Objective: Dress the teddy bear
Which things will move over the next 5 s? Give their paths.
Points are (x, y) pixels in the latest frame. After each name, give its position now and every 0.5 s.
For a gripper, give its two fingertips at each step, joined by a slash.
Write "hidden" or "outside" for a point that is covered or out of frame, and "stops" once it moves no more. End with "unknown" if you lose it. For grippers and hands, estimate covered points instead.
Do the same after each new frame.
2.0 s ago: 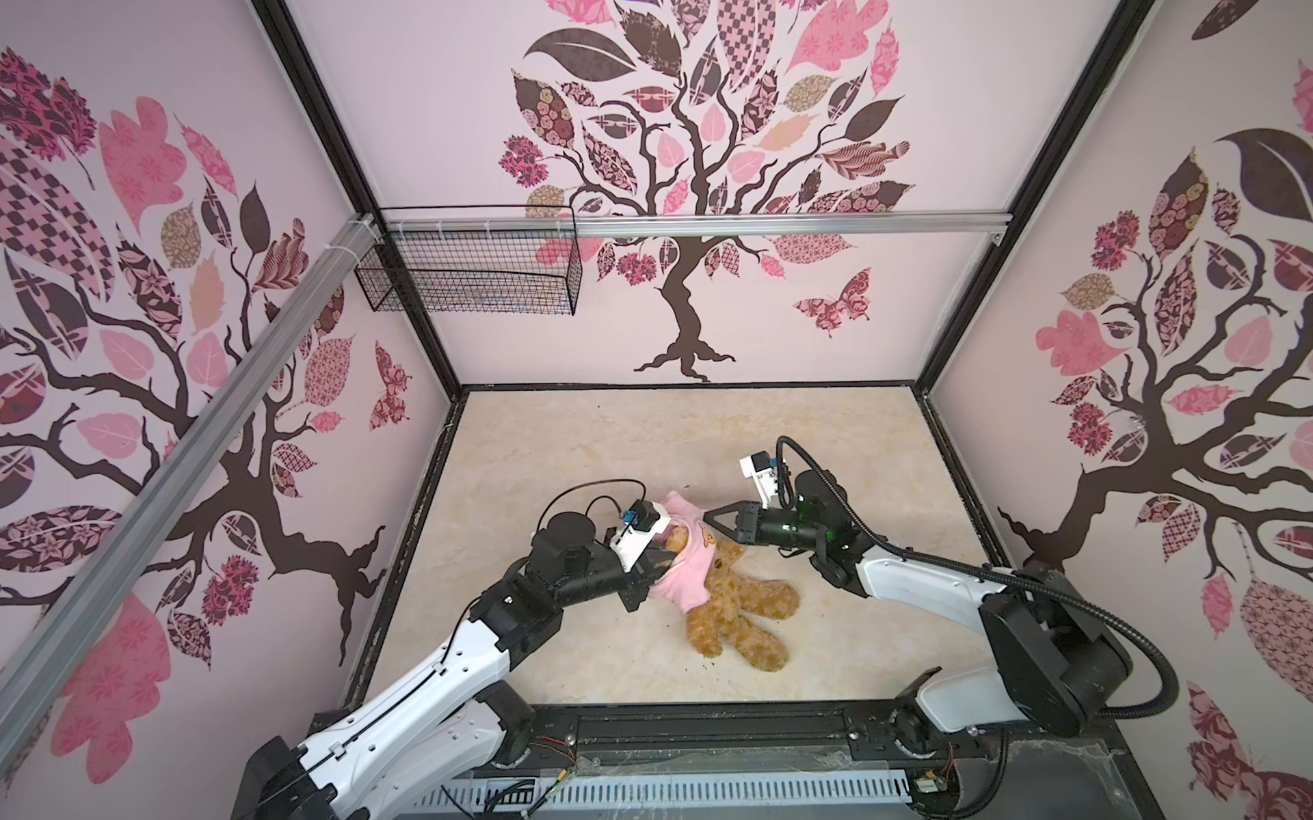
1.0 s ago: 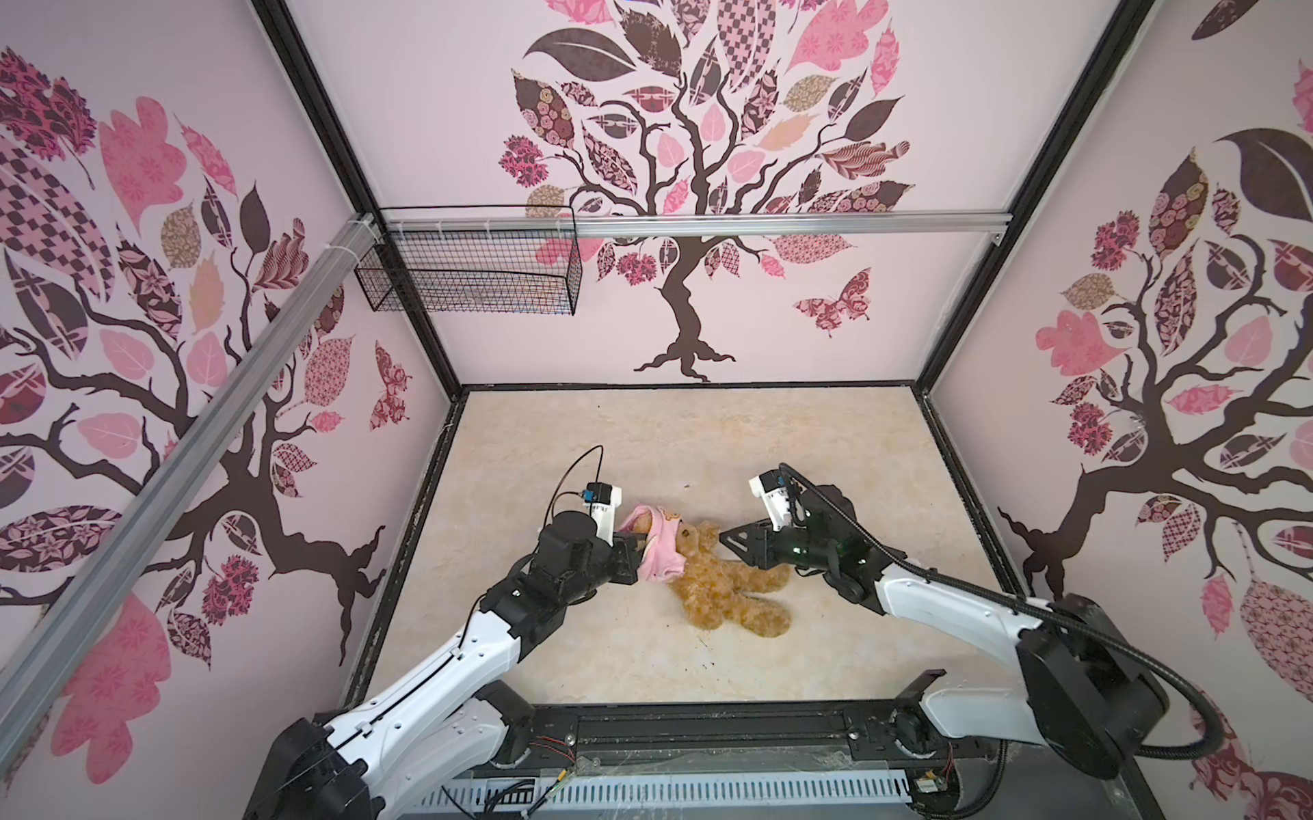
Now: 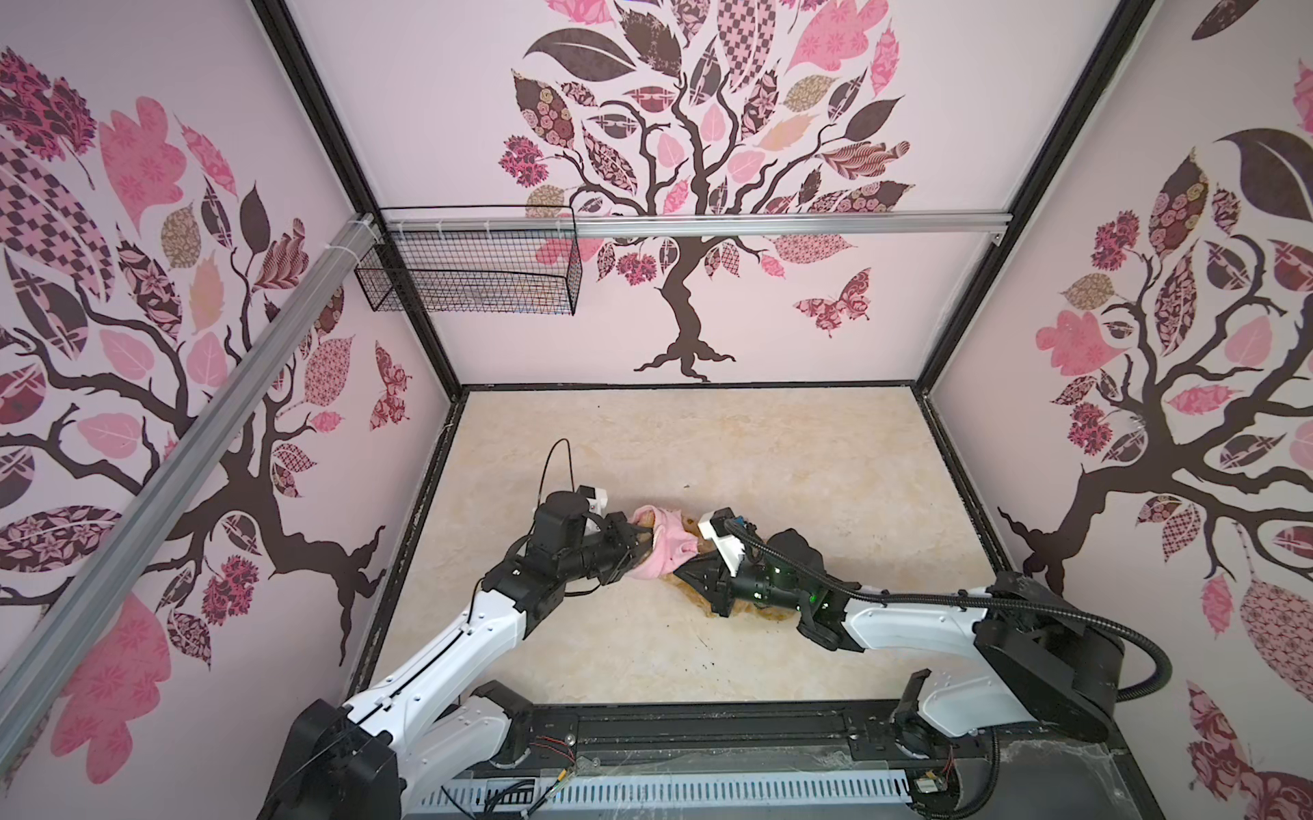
brown teddy bear: (706, 564) (706, 562) (706, 558) (705, 553) (704, 553) (706, 552) (709, 554) (711, 556) (712, 547) (708, 525) (725, 547)
robot's right gripper: (672, 570)/(674, 567) (670, 561)/(674, 554) (662, 556)/(669, 549) (672, 549)/(672, 548) (702, 549)/(703, 548) (709, 552)/(710, 552) (698, 564)/(699, 564) (700, 567)/(701, 566) (718, 568)/(719, 568) (745, 554)/(759, 546) (718, 541)/(723, 531)

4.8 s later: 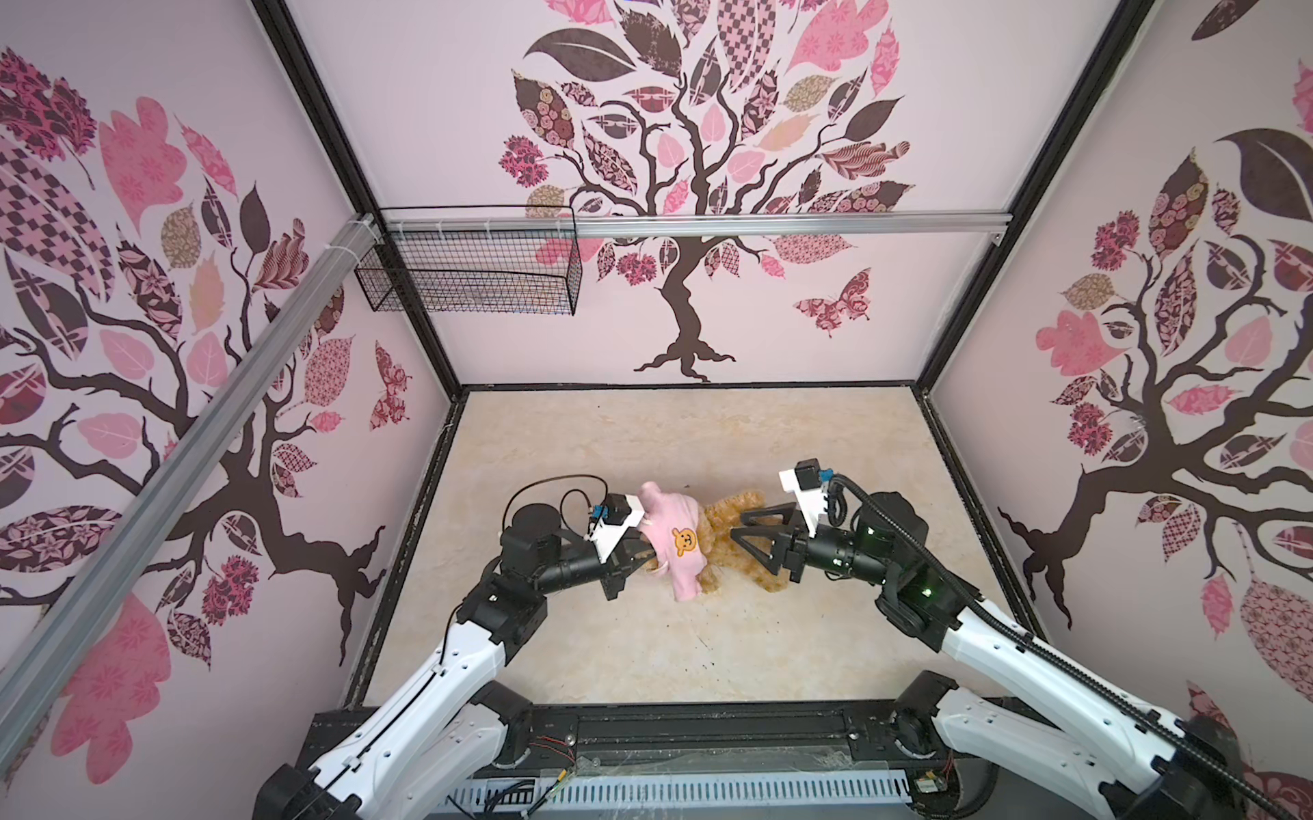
brown teddy bear: (720, 543) (732, 553) (732, 560) (732, 562) (735, 565) (736, 563) (714, 539) (709, 518) (710, 513) (707, 511) (698, 510)
pink shirt: (673, 539) (675, 547) (675, 549) (675, 549) (681, 549) (695, 542) (681, 524) (679, 509) (681, 506) (673, 503) (662, 507)
robot's left gripper: (666, 541)/(667, 543) (668, 550)/(668, 553) (668, 554)/(668, 556) (668, 554)/(669, 556) (668, 556)/(668, 558) (666, 551)/(667, 553) (657, 532)/(658, 534) (657, 514)/(659, 515) (659, 512)/(661, 512) (653, 508)/(654, 508) (637, 506)/(638, 505)
robot's right gripper: (731, 532)/(740, 517) (713, 542)/(714, 533) (697, 548)/(698, 542) (697, 533)/(700, 529) (693, 530)/(694, 530) (751, 507)/(751, 507) (735, 519)/(742, 513) (710, 554)/(718, 544) (699, 544)/(705, 536) (691, 529)/(692, 528) (678, 552)/(679, 550)

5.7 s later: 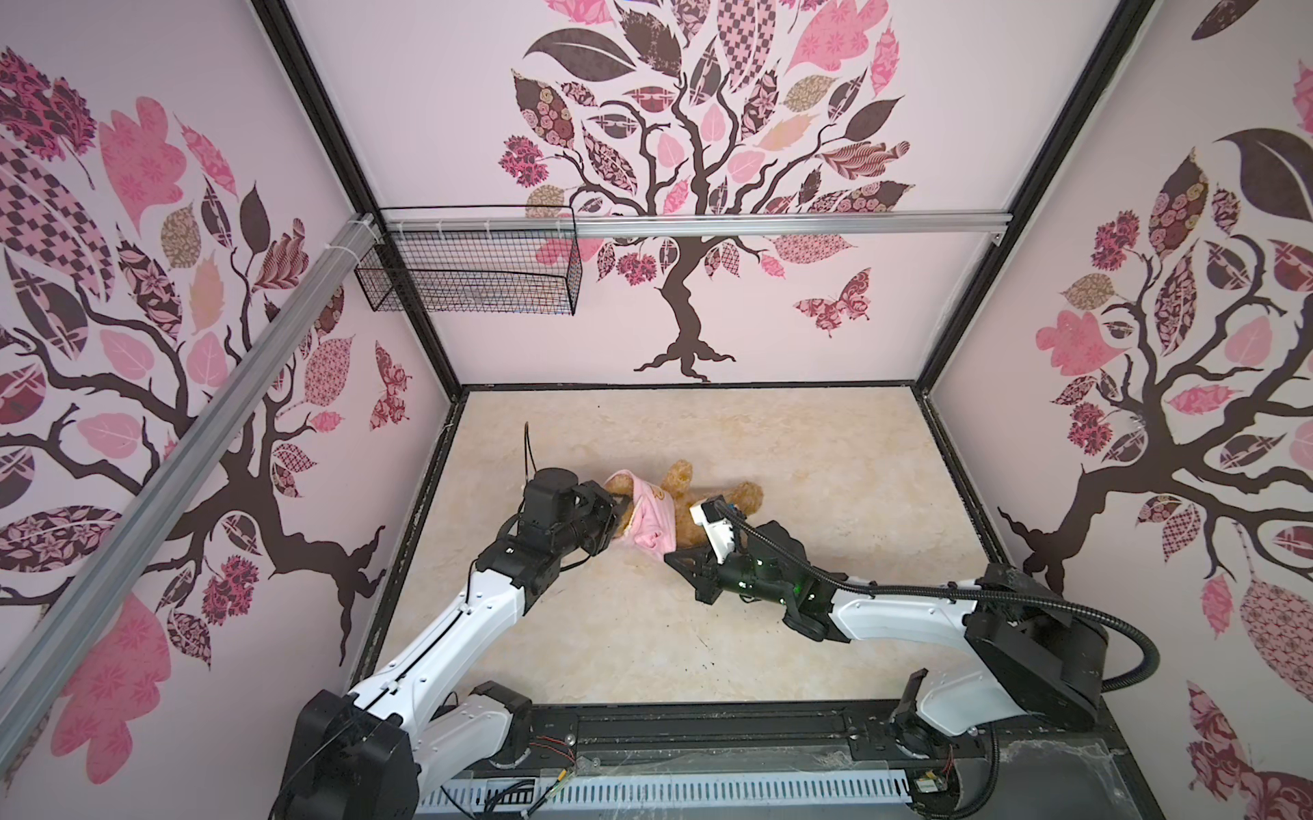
brown teddy bear: (683, 508) (679, 510) (693, 480) (732, 554) (729, 569) (727, 574) (729, 558) (727, 531) (728, 527) (741, 539) (710, 541)
pink shirt: (646, 515) (650, 512) (667, 480) (699, 540) (689, 551) (683, 556) (693, 538) (702, 510) (702, 510) (687, 517) (667, 527)
robot's left gripper: (625, 498)/(626, 496) (632, 496)/(632, 494) (650, 477)/(651, 476) (678, 534)/(682, 533) (655, 537)/(667, 529) (656, 549)/(667, 534) (671, 525)/(672, 524) (682, 503)/(683, 504) (682, 504)/(683, 505) (670, 506)/(671, 506) (645, 503)/(647, 502)
robot's right gripper: (664, 560)/(665, 559) (667, 562)/(670, 561) (712, 543)/(721, 537) (735, 524)/(742, 524) (729, 556)/(732, 556) (728, 555)/(731, 555) (740, 538)/(754, 535) (735, 538)/(739, 532) (725, 538)/(727, 536) (696, 527)/(696, 527) (683, 567)/(684, 567)

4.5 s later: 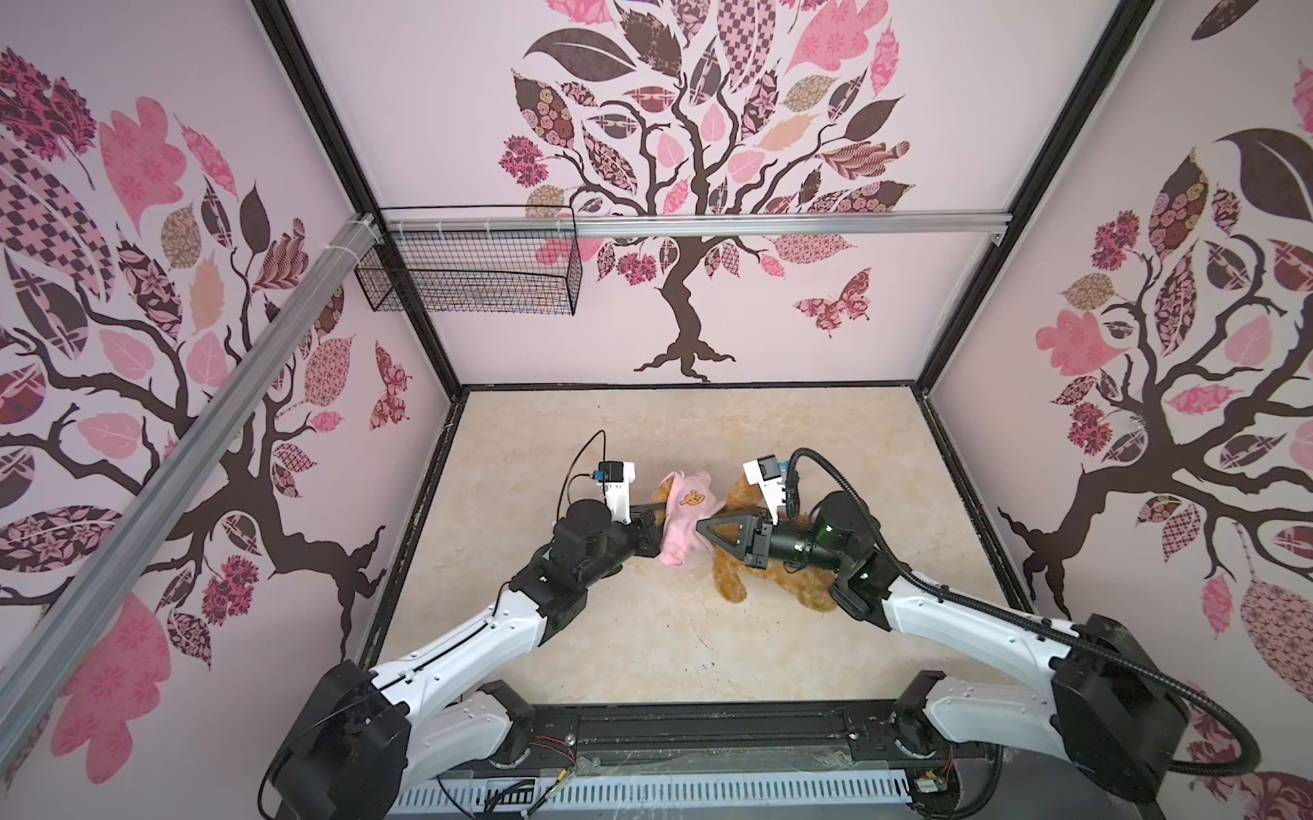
brown teddy bear: (741, 539) (710, 541) (695, 535) (695, 531) (706, 540) (714, 548) (717, 552) stops
pink shirt: (687, 517) (667, 527) (663, 527) (669, 525) (677, 530) (683, 537) (685, 549) (685, 551) (695, 540) stops
robot's left gripper: (670, 506)/(671, 506) (645, 503)/(647, 502) (638, 499)/(640, 498) (646, 495)/(647, 494) (649, 506)/(650, 506) (655, 522)/(661, 520) (649, 545)/(664, 535) (655, 540)/(656, 539) (672, 527)/(673, 528) stops
robot's right gripper: (696, 527)/(696, 527) (683, 567)/(684, 567) (692, 568)/(693, 568) (696, 565)/(697, 565) (711, 554)/(720, 547) (698, 564)/(703, 560) (695, 596)/(698, 594) (703, 591)/(711, 585) (739, 533)/(749, 527) (731, 531)/(736, 530) (733, 551)/(738, 548)

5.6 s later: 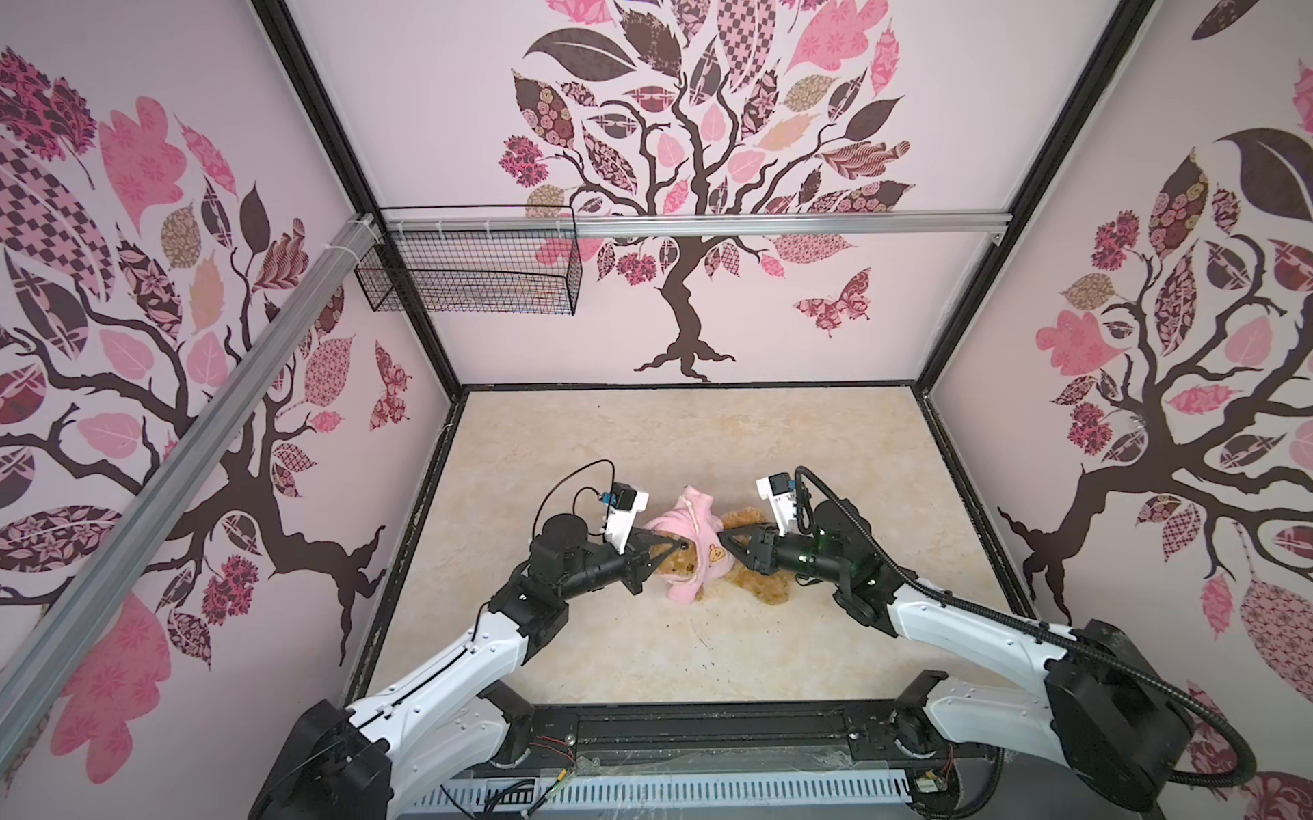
brown teddy bear: (724, 556) (731, 560) (737, 565) (727, 559) (704, 533) (690, 507) (702, 503) (711, 498) stops
pink shirt: (693, 541) (703, 542) (712, 543) (708, 538) (685, 515) (662, 507) (670, 503) (676, 500) (680, 497) (682, 497) (686, 508)
robot's left gripper: (678, 539)/(679, 540) (681, 543)/(682, 545) (680, 543)/(681, 544) (679, 554)/(680, 556) (642, 503)/(644, 503) (632, 499)/(632, 497) (640, 497)/(640, 495) (643, 498)/(643, 496) (646, 499)/(646, 497) (647, 498)/(647, 496) (643, 512)/(643, 510)
robot's right gripper: (716, 537)/(723, 535) (730, 521)/(731, 521) (763, 523)/(764, 523) (754, 529)/(755, 529) (754, 532)/(764, 527) (692, 600)/(700, 585) (671, 576)/(684, 560) (682, 541)/(696, 531) (683, 529)/(693, 521) (688, 523)/(689, 522) (718, 536)/(720, 535)

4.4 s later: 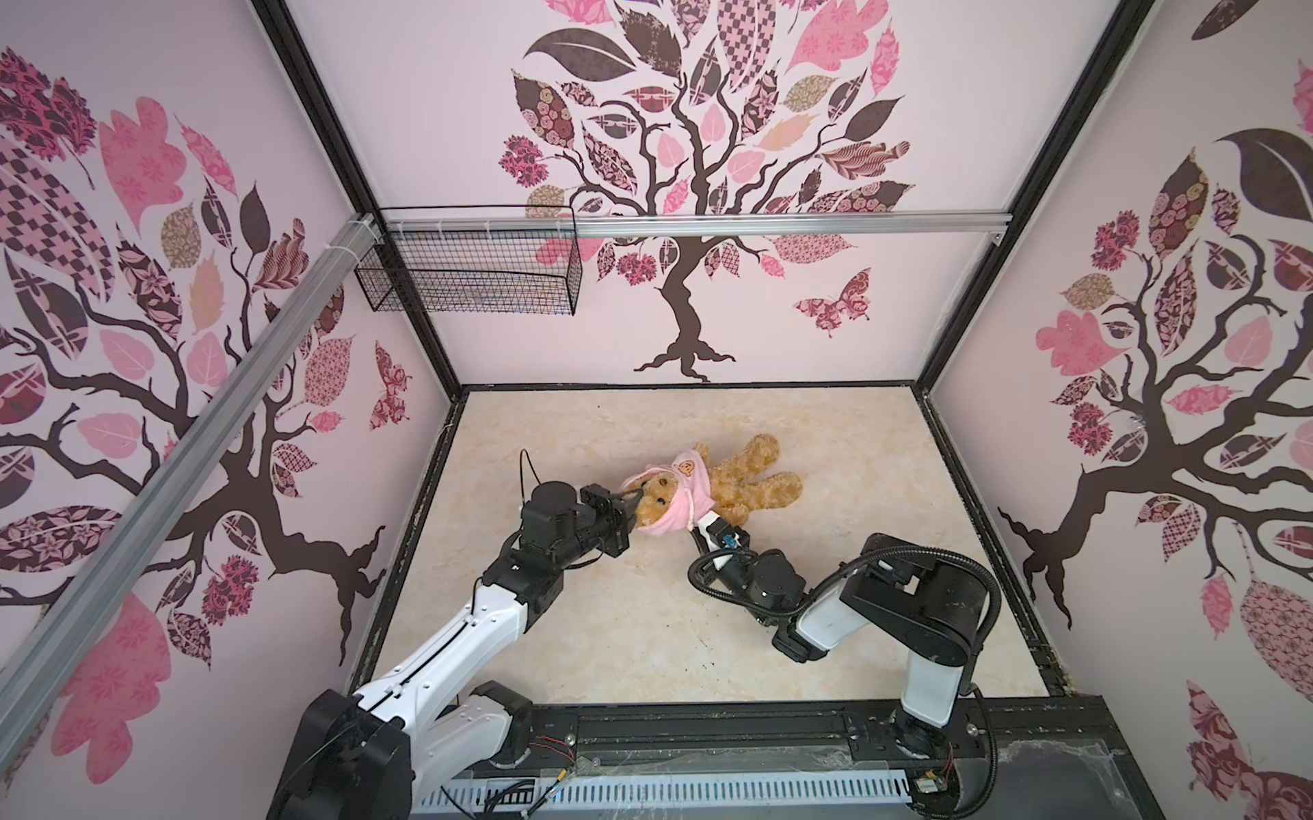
brown teddy bear: (712, 490) (716, 494) (712, 503) (710, 506) (695, 510) (689, 504) (687, 498) (688, 496) (689, 497) (695, 513) (716, 541)
pink shirt: (681, 494) (685, 506) (688, 515) (689, 516) (675, 513) (666, 509) (662, 506) (672, 506) (680, 508) (688, 519) (706, 543)
robot's left gripper: (647, 497)/(647, 495) (647, 512)/(647, 510) (639, 519)/(639, 517) (637, 514)/(637, 513) (641, 495)/(642, 493) (632, 502)/(632, 500) (628, 500)/(628, 498) (628, 498)/(628, 496) (635, 509)/(635, 507) (641, 507)/(641, 505) (664, 529)/(665, 526)
robot's right gripper: (686, 521)/(687, 520) (709, 534)/(710, 533) (742, 534)/(743, 534) (739, 535)/(741, 535) (736, 555)/(749, 547) (661, 579)/(675, 566) (628, 550)/(653, 537) (648, 527)/(650, 527) (693, 541)/(696, 540) (706, 563)/(722, 554) (750, 530)/(763, 529)

